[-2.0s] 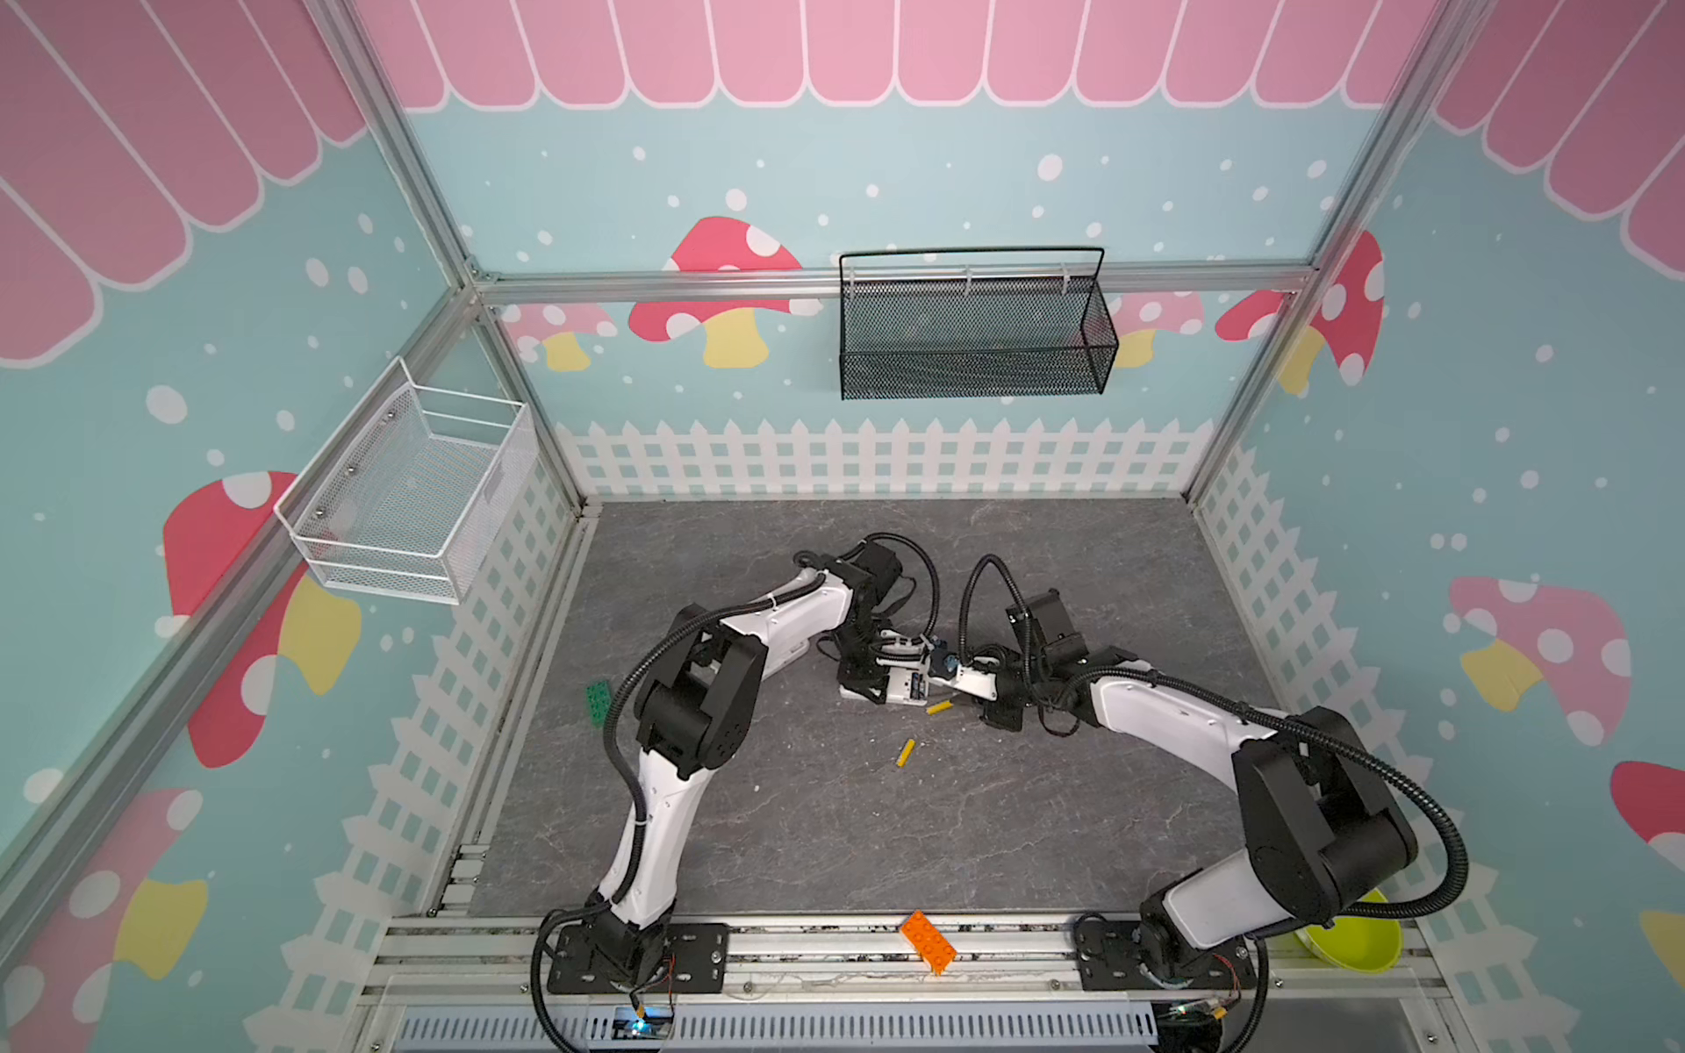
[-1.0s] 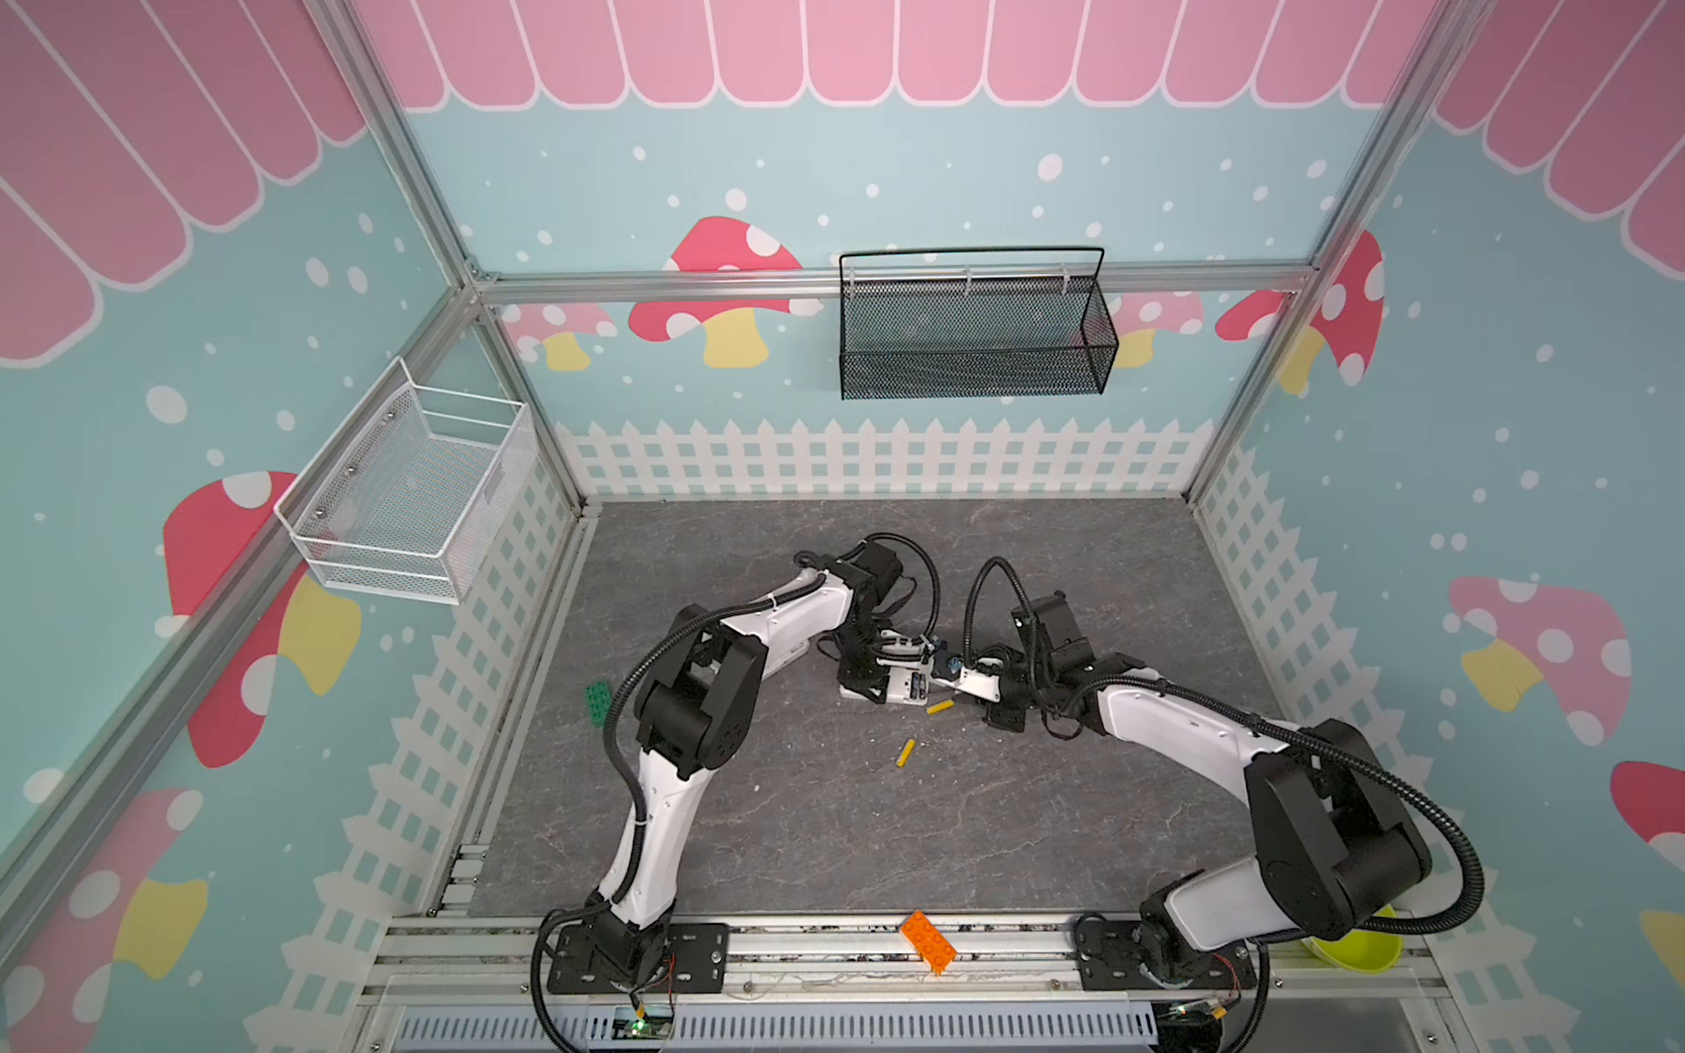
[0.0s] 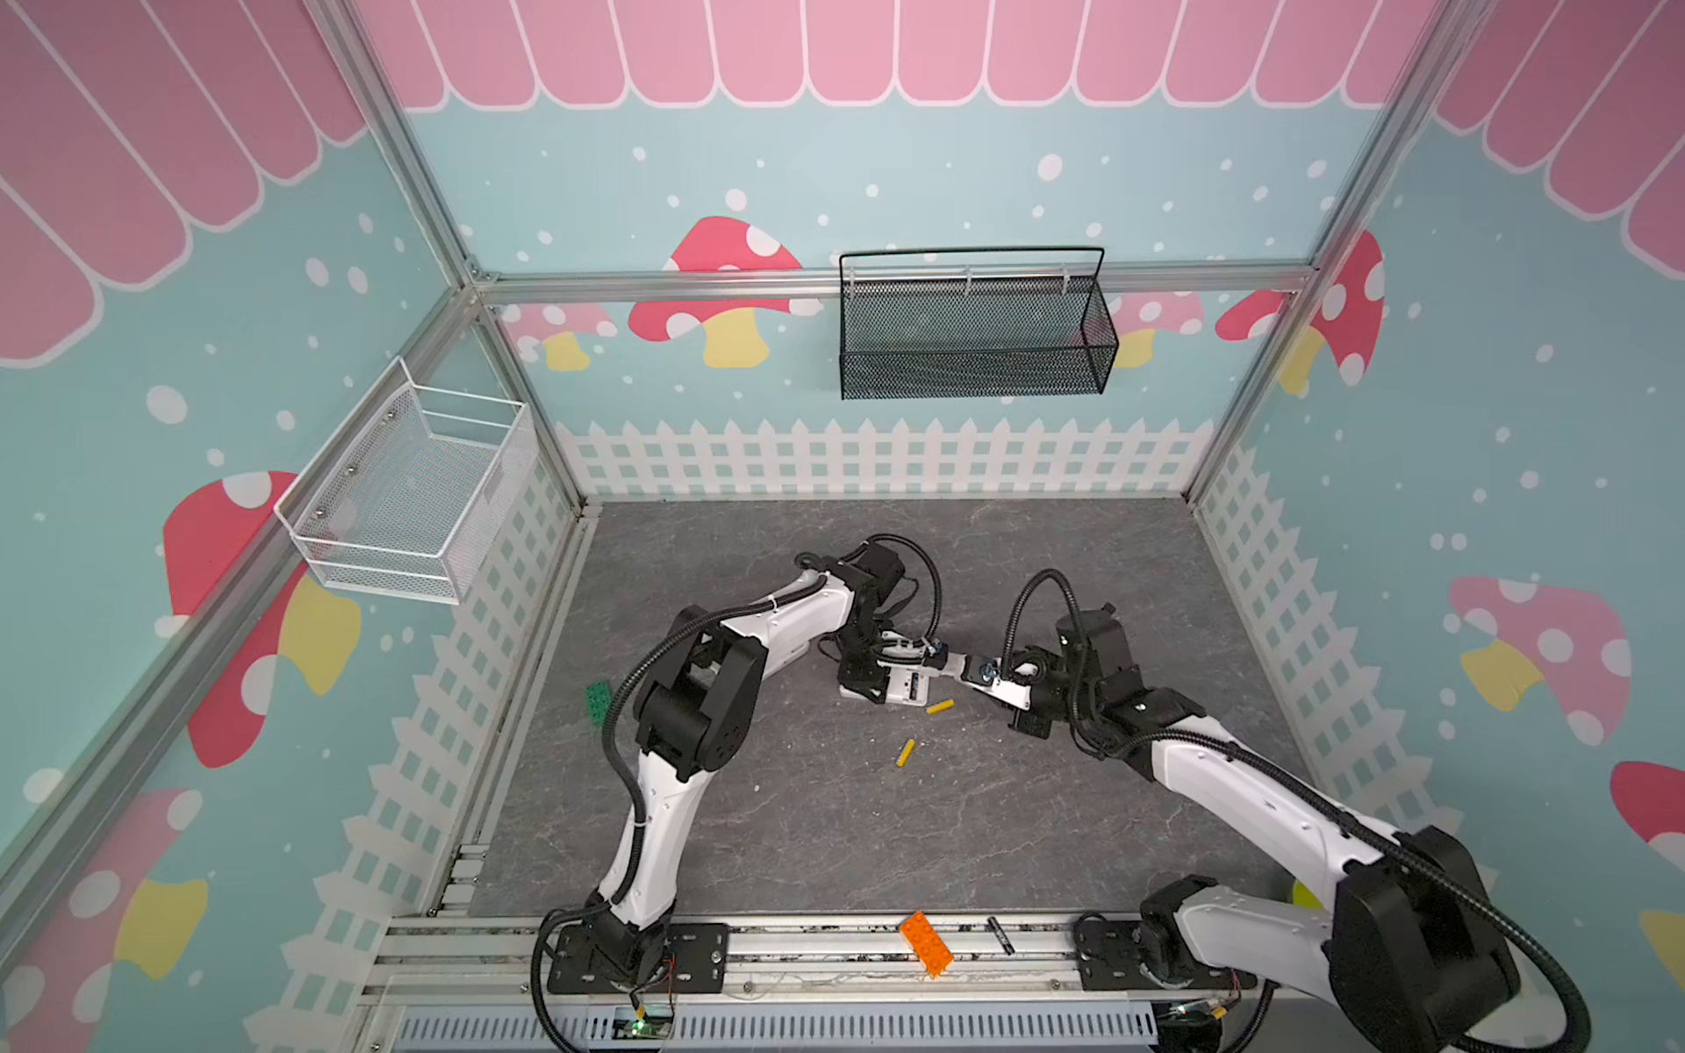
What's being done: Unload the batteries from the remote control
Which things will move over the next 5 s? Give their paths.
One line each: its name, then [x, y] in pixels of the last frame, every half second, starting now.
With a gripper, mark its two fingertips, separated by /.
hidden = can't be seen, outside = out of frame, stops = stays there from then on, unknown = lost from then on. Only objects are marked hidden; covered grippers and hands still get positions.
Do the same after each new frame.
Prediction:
black battery: [998, 935] [1027, 924] [1027, 924] hidden hidden hidden hidden hidden hidden hidden [1008, 740]
clear-handled screwdriver: hidden hidden [1082, 648] [1099, 638] [1107, 634] [1108, 634] [1108, 634] [1108, 634] [1058, 649] [1008, 664] [958, 679]
robot's left gripper: [884, 671]/[879, 697] [891, 660]/[884, 706] [992, 745]/[968, 801] [1030, 902]/[998, 948] [1041, 923]/[1022, 953] [1041, 920]/[1037, 927] [1045, 901]/[1045, 903] [1004, 805]/[998, 822] [968, 689]/[965, 740] [904, 644]/[910, 697] [915, 653]/[916, 703]
robot's right gripper: [978, 688]/[980, 676] [1010, 682]/[1016, 671] [1075, 642]/[1085, 637] [1105, 633]/[1116, 630] [1110, 636]/[1122, 632] [1110, 636]/[1122, 633] [1110, 636]/[1122, 633] [1109, 636]/[1122, 633] [1064, 617]/[1073, 613] [990, 657]/[997, 657] [961, 677]/[968, 678]

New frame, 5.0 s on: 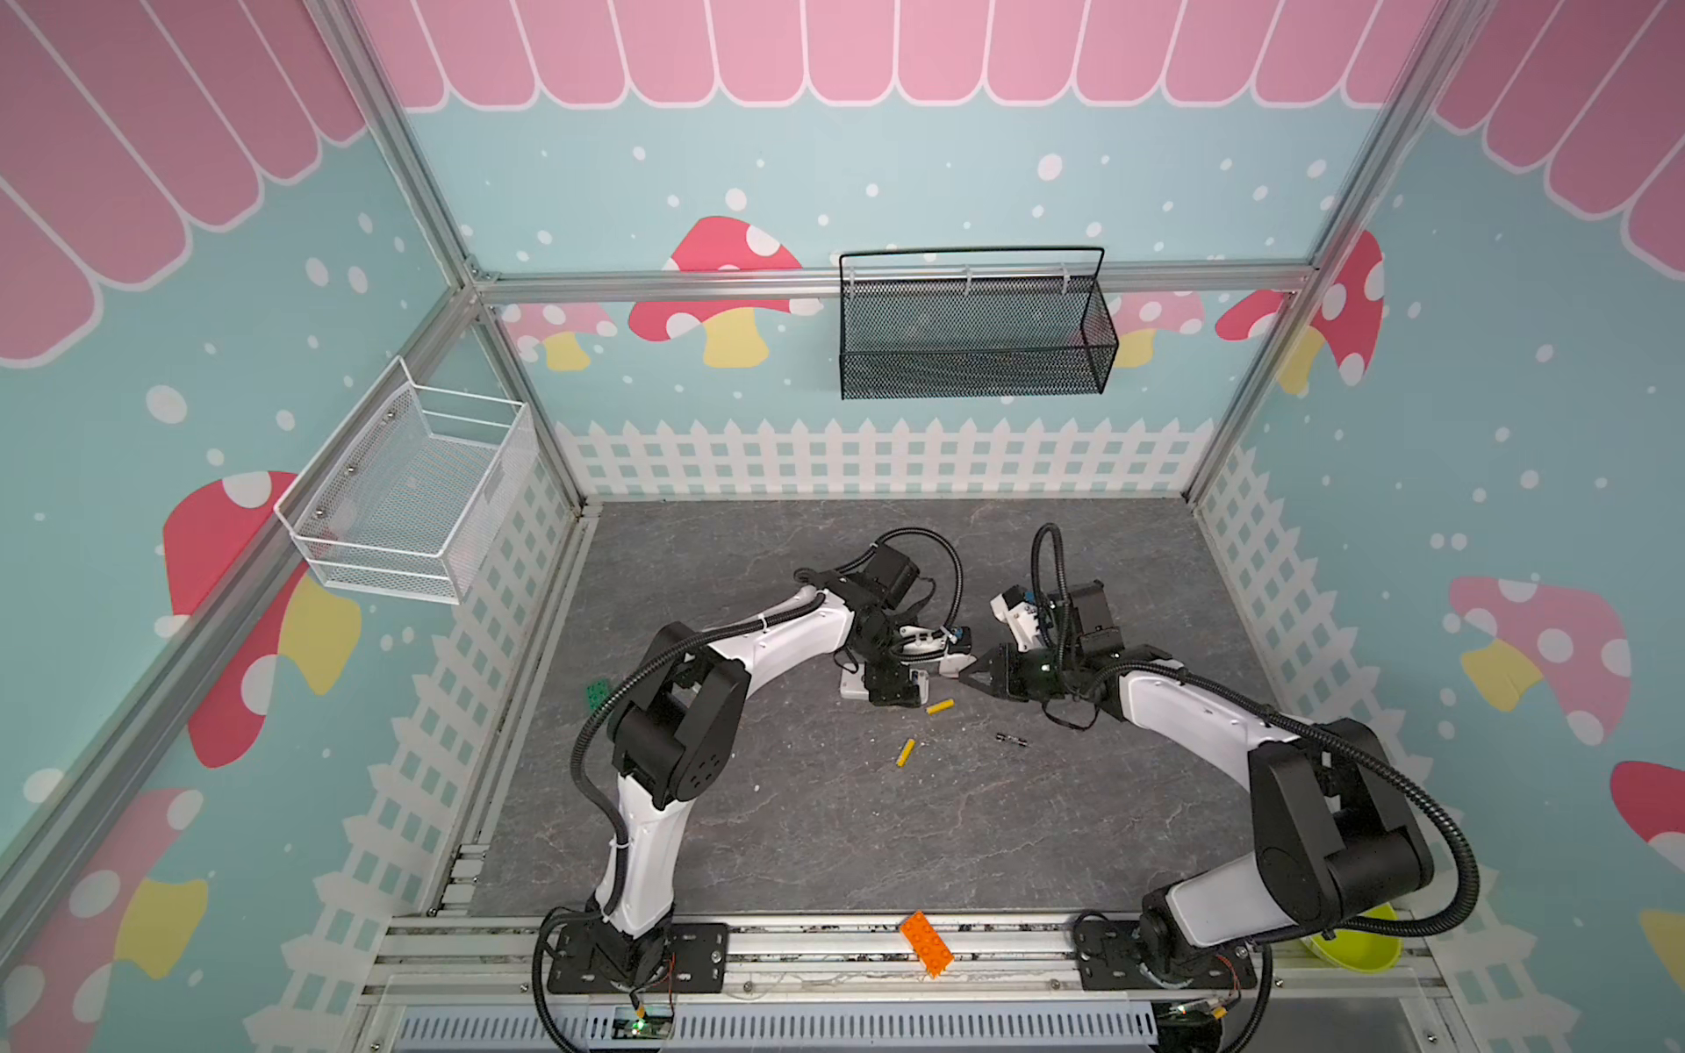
black battery: hidden hidden hidden hidden [951, 734] [971, 780] [994, 816] hidden hidden [1019, 795] [1019, 787]
clear-handled screwdriver: [958, 679] [955, 684] [951, 689] [957, 694] [952, 693] [965, 682] [1030, 669] [1039, 666] [1041, 664] [1037, 671] [1031, 698]
robot's left gripper: [915, 653]/[916, 703] [914, 660]/[912, 705] [915, 673]/[912, 703] [915, 675]/[912, 702] [915, 675]/[912, 702] [919, 671]/[916, 709] [983, 725]/[980, 776] [1014, 797]/[1016, 856] [1018, 785]/[1021, 843] [983, 676]/[996, 738] [803, 586]/[842, 626]
robot's right gripper: [961, 677]/[968, 678] [955, 687]/[962, 689] [952, 691]/[958, 692] [953, 691]/[959, 692] [949, 694]/[953, 695] [955, 690]/[960, 692] [1021, 649]/[1027, 650] [1039, 664]/[1046, 666] [1046, 668]/[1053, 670] [1042, 672]/[1049, 674] [1036, 680]/[1049, 683]

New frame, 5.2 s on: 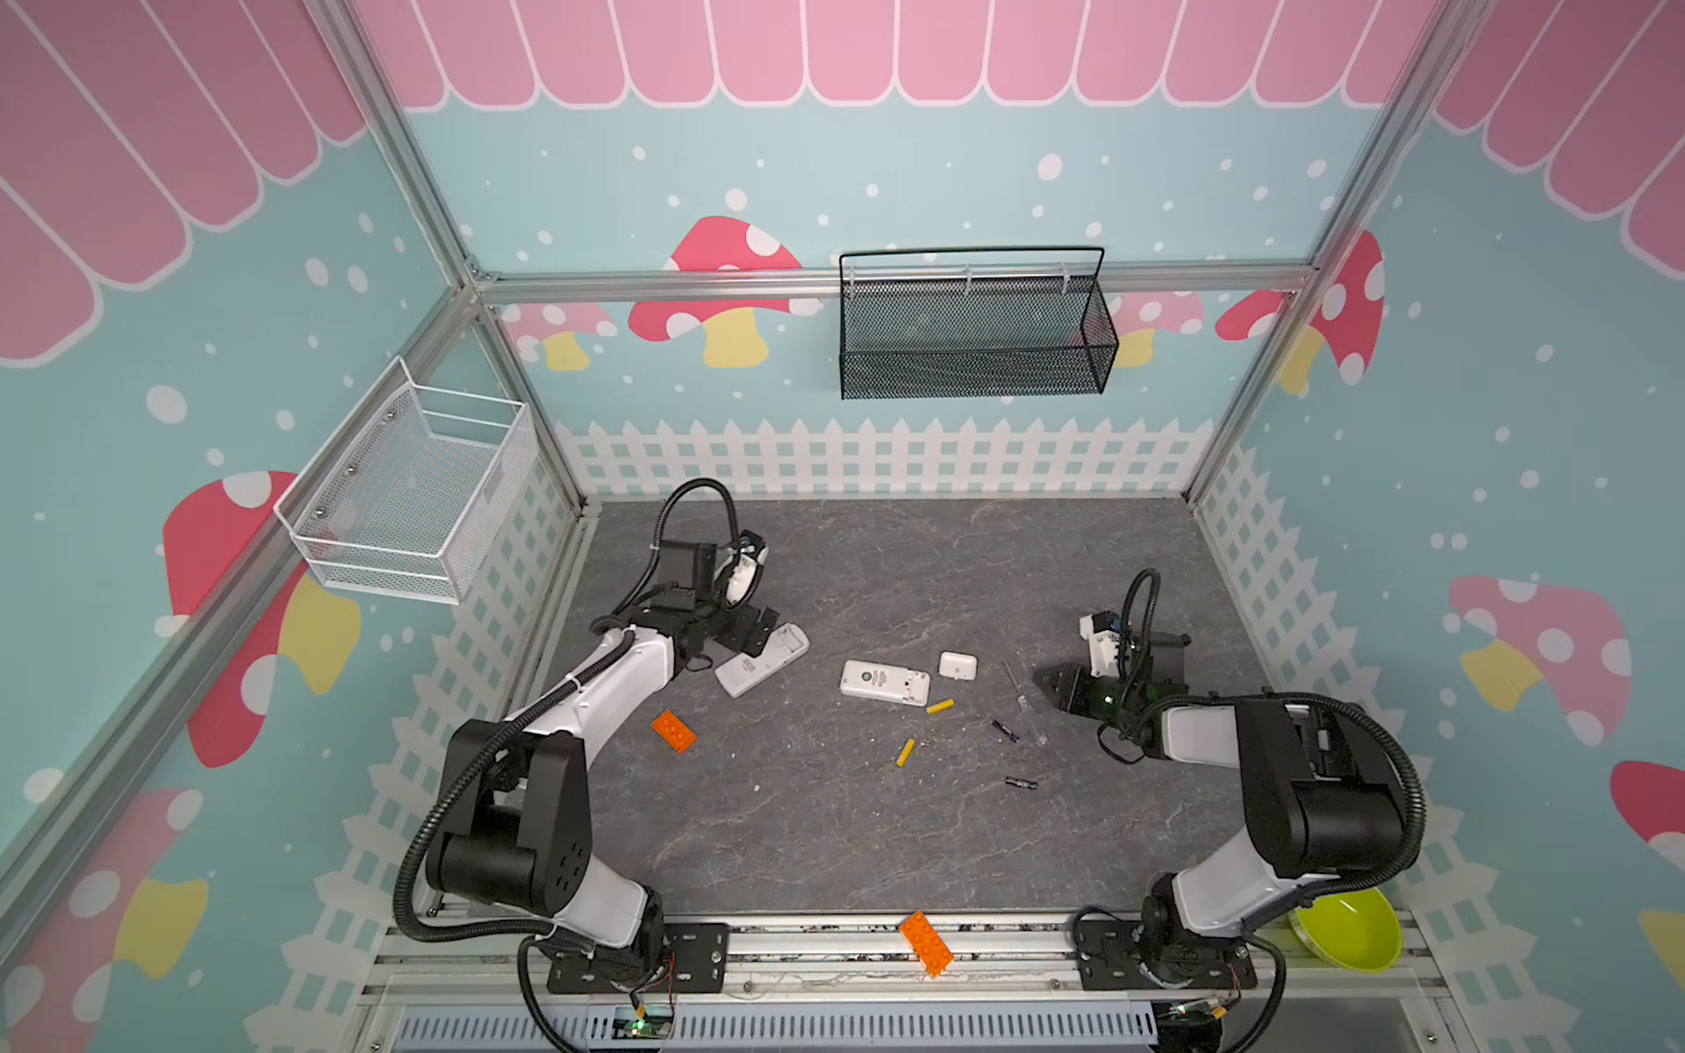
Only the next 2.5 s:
robot's left gripper: [720, 589]/[774, 619] [683, 608]/[743, 625] [680, 631]/[741, 641] [645, 620]/[710, 613] stops
robot's right gripper: [1035, 676]/[1048, 679] [1048, 621]/[1095, 623] [1086, 642]/[1154, 638] [1084, 641]/[1151, 636] [1100, 640]/[1170, 643] [1103, 636]/[1174, 640]

